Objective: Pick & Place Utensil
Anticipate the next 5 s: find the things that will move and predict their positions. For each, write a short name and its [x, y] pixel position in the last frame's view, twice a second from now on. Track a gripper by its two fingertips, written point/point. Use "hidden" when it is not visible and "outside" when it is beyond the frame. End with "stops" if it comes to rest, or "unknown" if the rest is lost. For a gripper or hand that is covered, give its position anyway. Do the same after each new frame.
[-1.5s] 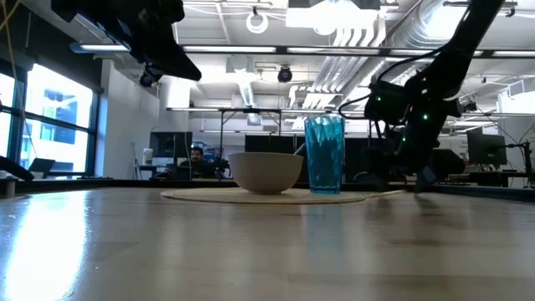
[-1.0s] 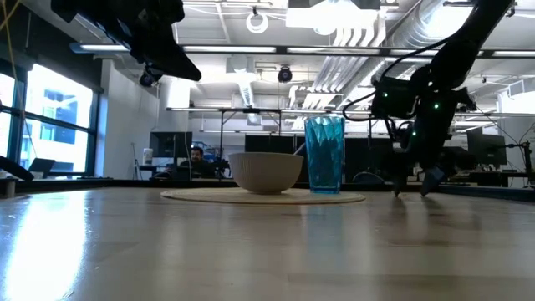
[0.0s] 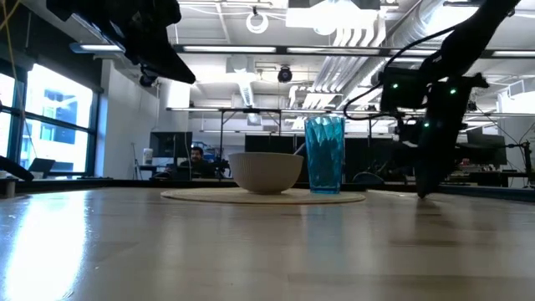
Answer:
pale yellow straw: [401, 195] [391, 138] [380, 82] [353, 87] [340, 108] [338, 127] [338, 131] stops
robot's left gripper: [195, 79]/[195, 77] [193, 71]/[192, 70] [193, 70]/[193, 69] [192, 71]/[192, 70] [192, 72]/[191, 70] [193, 71]/[193, 69] [193, 70]/[193, 68] [198, 63]/[197, 61] [198, 63]/[197, 61] [198, 63]/[198, 61] [209, 77]/[209, 76]
robot's right gripper: [426, 198]/[427, 198] [432, 115]/[432, 115] [406, 72]/[406, 72] [379, 65]/[379, 65] [361, 74]/[355, 70] [338, 67]/[333, 55] [382, 60]/[387, 68] outside outside outside outside

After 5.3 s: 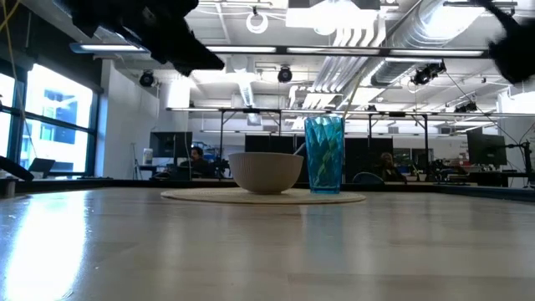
metal spoon: hidden [420, 108] [324, 48] [302, 38] [294, 43] [281, 38] [281, 50] [269, 86] [262, 132] [263, 152] [263, 158]
robot's left gripper: [221, 66]/[220, 65] [234, 51]/[226, 44] [275, 58]/[252, 41] [315, 16]/outside outside outside [310, 6]/[307, 2] [286, 80]/[287, 78] [267, 135]/[268, 133] [268, 150]/[270, 149] [268, 155]/[270, 154]
robot's right gripper: outside [394, 62]/[395, 69] outside outside outside outside outside outside outside stops

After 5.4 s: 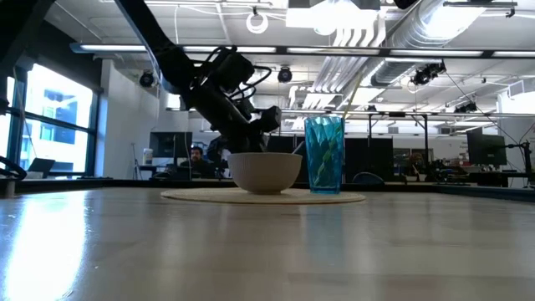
robot's left gripper: [265, 159]/[269, 157] [266, 159]/[270, 157] [265, 160]/[271, 157] [269, 154]/[278, 151] [267, 129]/[275, 125] [233, 82]/[238, 75] [197, 56]/[197, 49] [165, 57]/[162, 50] [147, 63]/[141, 55] [145, 70]/[140, 64] [143, 79]/[142, 78]
robot's right gripper: outside outside outside outside outside outside/[397, 1] [364, 9]/[355, 23] [401, 0]/[394, 13] [434, 3]/[426, 12] [434, 31]/[434, 31] [431, 38]/[431, 38]

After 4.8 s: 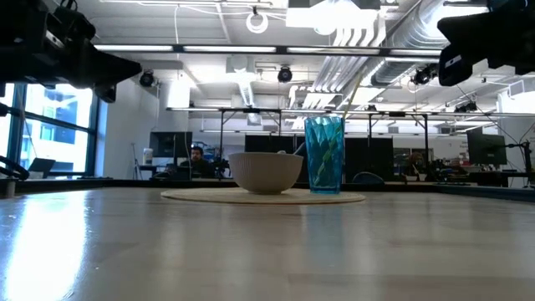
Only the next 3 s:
robot's right gripper: [440, 23]/[440, 23] [425, 55]/[425, 55] [420, 77]/[420, 78] stops

